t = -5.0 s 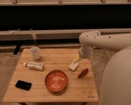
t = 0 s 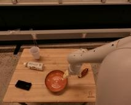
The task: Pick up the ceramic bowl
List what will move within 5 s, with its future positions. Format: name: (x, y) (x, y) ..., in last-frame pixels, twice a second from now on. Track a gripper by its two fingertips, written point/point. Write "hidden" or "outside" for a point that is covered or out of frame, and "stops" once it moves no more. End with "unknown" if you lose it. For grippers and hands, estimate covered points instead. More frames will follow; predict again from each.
robot's right gripper: (65, 77)/(79, 75) (64, 79)/(78, 76) (63, 79)/(77, 77) (66, 80)/(73, 78) (68, 79)/(70, 79) (68, 76)/(71, 75) (61, 79)/(71, 77) (58, 79)/(71, 75) (58, 80)/(71, 75) (58, 81)/(70, 76) (60, 81)/(67, 78)

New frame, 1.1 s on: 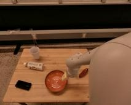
red-orange ceramic bowl: (56, 81) (56, 81) (56, 81) (56, 81) (56, 81) (56, 81) (56, 81) (56, 81) (55, 81) (54, 83) (55, 82)
robot's right gripper: (63, 79)/(76, 77) (66, 80)/(72, 79) (69, 79)/(70, 78) (68, 76)/(71, 75) (60, 80)/(71, 76) (59, 79)/(72, 75) (58, 80)/(71, 75) (58, 81)/(70, 76) (61, 80)/(66, 77) (63, 78)/(64, 77) (63, 75)/(64, 74)

